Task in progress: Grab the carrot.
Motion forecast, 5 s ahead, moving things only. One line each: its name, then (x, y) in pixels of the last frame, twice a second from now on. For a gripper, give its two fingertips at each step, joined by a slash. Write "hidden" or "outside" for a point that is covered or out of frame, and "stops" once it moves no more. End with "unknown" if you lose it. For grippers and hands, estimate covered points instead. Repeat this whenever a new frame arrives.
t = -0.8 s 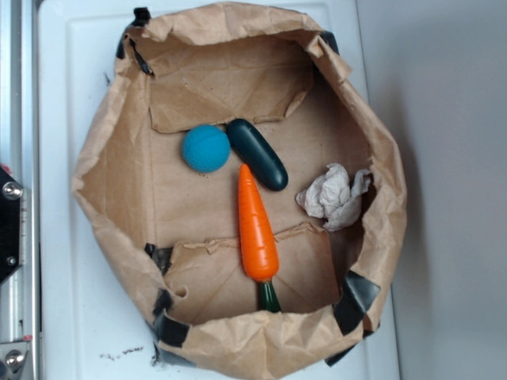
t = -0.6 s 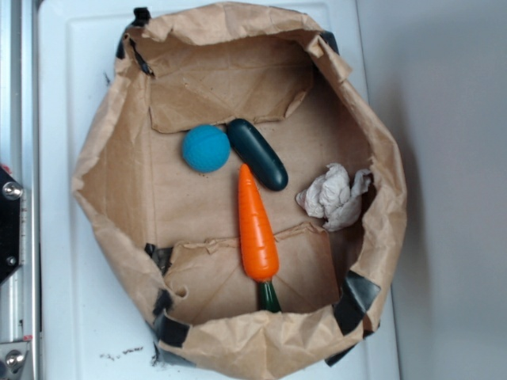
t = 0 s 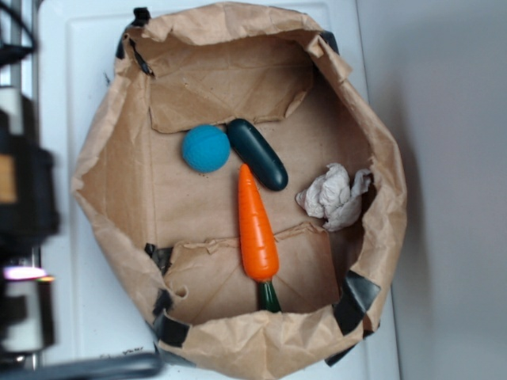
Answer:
orange toy carrot: (258, 236) (258, 236) (258, 236) (258, 236) (258, 236) (256, 236) (252, 236) (248, 236) (167, 209) (126, 194) (125, 191)
blue ball: (206, 148) hidden hidden hidden hidden hidden hidden (206, 148) (187, 134) (177, 127) (177, 127)
crumpled white paper: (334, 197) (334, 197) (334, 197) (334, 197) (334, 197) (332, 195) (330, 192) (329, 189) stops
brown paper bag: (241, 190) (241, 190) (241, 190) (241, 190) (241, 190) (240, 190) (240, 190) (239, 190) (231, 197) (227, 202) (227, 203)
black robot gripper: outside (170, 170)/(250, 154) (186, 173)/(265, 157) (206, 190)/(282, 175) (220, 218)/(292, 206) (224, 233)/(286, 223) (225, 236)/(278, 227) (226, 239)/(269, 231) (147, 217)/(188, 205) (107, 203)/(148, 190) (105, 199)/(147, 188)

